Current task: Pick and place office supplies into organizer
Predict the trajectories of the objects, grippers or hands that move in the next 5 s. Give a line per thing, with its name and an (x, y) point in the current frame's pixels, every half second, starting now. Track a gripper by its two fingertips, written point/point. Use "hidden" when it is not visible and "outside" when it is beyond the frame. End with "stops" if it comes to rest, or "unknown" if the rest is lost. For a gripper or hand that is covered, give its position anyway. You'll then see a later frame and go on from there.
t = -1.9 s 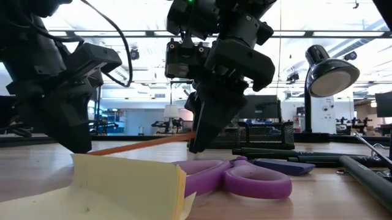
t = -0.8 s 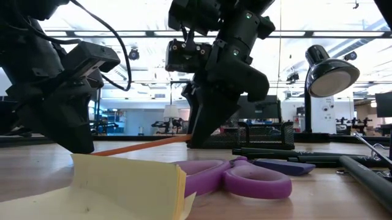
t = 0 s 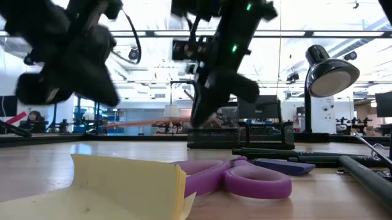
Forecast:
orange pencil: (158, 122) (222, 62) (244, 74) (243, 87) (238, 85) (230, 95) (226, 103) (228, 108) stops
robot's left gripper: (115, 103)/(116, 101) (129, 7)/(130, 5) outside (128, 4)/(129, 1) (128, 4)/(129, 1) (127, 7)/(128, 4) (127, 9)/(127, 6) (124, 13)/(124, 10) (123, 22)/(124, 19) (126, 19)/(126, 15) (123, 25)/(124, 21)
robot's right gripper: (194, 124)/(194, 124) (224, 48)/(224, 47) (257, 66)/(256, 66) (261, 66)/(260, 66) (262, 63)/(262, 63) (250, 83)/(248, 82) (231, 78)/(227, 75) (265, 60)/(252, 58) (309, 91)/(290, 95) (282, 140)/(276, 140) (276, 155)/(269, 154)

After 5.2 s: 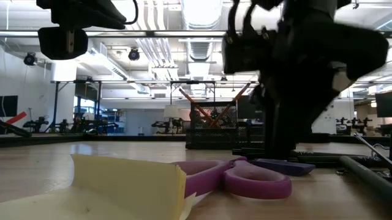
black pen: (299, 155) (298, 154) (263, 100) (210, 49) (202, 60) (207, 85) (211, 111) (211, 117) stops
robot's left gripper: (123, 26)/(124, 22) (124, 27)/(125, 24) (125, 28)/(126, 24) (128, 29)/(128, 26) (127, 29)/(128, 26) (126, 31)/(127, 28) (124, 33)/(125, 30) (125, 31)/(126, 28) (125, 32)/(125, 29) (124, 35)/(125, 32) (123, 36)/(124, 33)
robot's right gripper: (279, 161)/(271, 159) (279, 167)/(274, 165) (248, 124)/(247, 124) (197, 34)/(198, 35) (180, 71)/(181, 71) (193, 89)/(194, 89) (200, 93)/(204, 93) (222, 72)/(226, 73) (358, 103)/(343, 104) outside outside/(391, 172)

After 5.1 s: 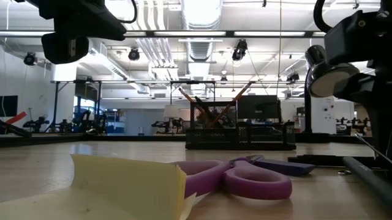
orange pencil: (228, 108) (228, 108) (228, 108) (228, 108) (228, 108) (228, 108) (228, 108) (228, 108) (230, 108) (236, 108) (241, 108)
orange pencil: (204, 112) (204, 112) (204, 112) (204, 112) (204, 112) (204, 112) (204, 112) (204, 112) (206, 112) (211, 112) (214, 111)
black mesh organizer: (238, 130) (238, 130) (238, 130) (238, 130) (238, 130) (238, 130) (238, 130) (238, 130) (241, 130) (248, 130) (253, 130)
black pen: (211, 119) (211, 119) (211, 119) (211, 119) (211, 119) (211, 119) (211, 119) (211, 119) (213, 119) (218, 119) (223, 119)
black pen: (342, 161) (338, 162) (335, 162) (309, 143) (266, 112) (214, 76) (203, 79) (202, 99) (210, 105) (219, 113) (227, 120)
black pen: (375, 183) (354, 188) (346, 190) stops
black binder clip: (388, 156) (357, 153) (344, 152) stops
black binder clip: (382, 165) (376, 164) stops
purple scissors: (230, 177) (230, 177) (230, 177) (235, 178) (244, 180) stops
robot's left gripper: (123, 36)/(124, 33) (121, 42)/(122, 39) (118, 45)/(119, 42) (118, 45)/(119, 42) (120, 44)/(121, 41) (122, 45)/(122, 42) (120, 50)/(120, 47) (119, 51)/(120, 48) (123, 45)/(124, 42) (126, 42)/(127, 39) (137, 41)/(138, 38)
robot's right gripper: outside/(388, 172) (332, 176)/(318, 169) (341, 187)/(326, 180) (334, 184)/(331, 183) (243, 115)/(244, 115) (196, 60)/(196, 60) (195, 72)/(196, 72) (185, 93)/(186, 93) (207, 96)/(211, 94) (269, 71)/(268, 69) (388, 122)/(356, 118)

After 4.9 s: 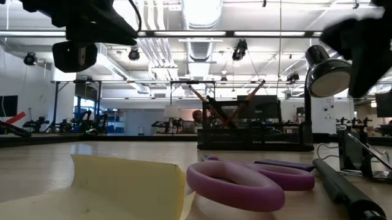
black binder clip: (345, 152) (344, 152) (338, 150) (254, 100) (226, 112) (222, 131) (221, 138) stops
robot's left gripper: (135, 41)/(136, 38) (143, 39)/(143, 35) (140, 38)/(140, 35) (138, 39)/(139, 35) (132, 51)/(133, 48) (134, 53)/(135, 50) (134, 53)/(135, 49) (132, 52)/(133, 48) stops
robot's right gripper: (391, 101)/(355, 100) (367, 149)/(344, 142) (353, 157)/(348, 155) (248, 95)/(248, 95) (225, 113)/(225, 112) (223, 125)/(223, 123) (280, 109)/(268, 104) outside outside outside outside

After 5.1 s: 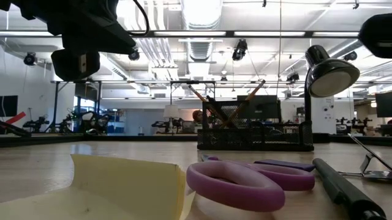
black pen: (346, 190) (346, 190) (346, 190) (346, 190) (346, 190) (342, 190) (339, 189) stops
black binder clip: hidden (239, 94) (223, 111) (214, 133) (214, 137) stops
black binder clip: (373, 164) (373, 164) (373, 164) (373, 164) (373, 164) (356, 164) (349, 163) (346, 161) (339, 161) stops
robot's right gripper: outside (274, 79)/(274, 79) (219, 109)/(219, 109) (212, 113)/(212, 112) (313, 106)/(287, 105) outside/(359, 134) (368, 126)/(317, 126) (361, 164)/(318, 158) (344, 157)/(337, 156) (348, 155)/(323, 153) (346, 144)/(312, 142)

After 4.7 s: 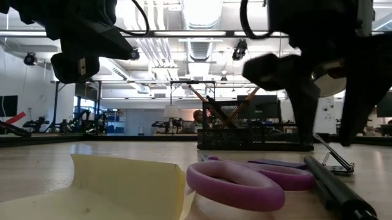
black pen: (337, 188) (335, 188) (335, 185) (343, 174) (348, 174) (348, 174) (348, 174) (348, 174) (348, 175) (349, 176) (308, 143)
black binder clip: (335, 161) (340, 161) (330, 156) (268, 135) (228, 122) (246, 131) (245, 138) stops
purple scissors: (246, 180) (246, 180) (246, 180) (246, 180) (246, 180) (246, 180) (246, 180) (246, 180) (246, 180) (246, 180) (214, 172)
dark blue eraser: (277, 167) (277, 167) (277, 167) (277, 167) (277, 167) (277, 167) (277, 167) (277, 167) (277, 167) (277, 167) (255, 165)
robot's right gripper: (344, 146)/(310, 144) (338, 144)/(314, 143) (330, 146)/(327, 145) (246, 96)/(246, 96) (226, 115)/(226, 115) (246, 125)/(246, 124) (314, 111)/(286, 109) outside/(365, 135) outside/(391, 177) outside/(357, 203) (369, 202)/(364, 202)

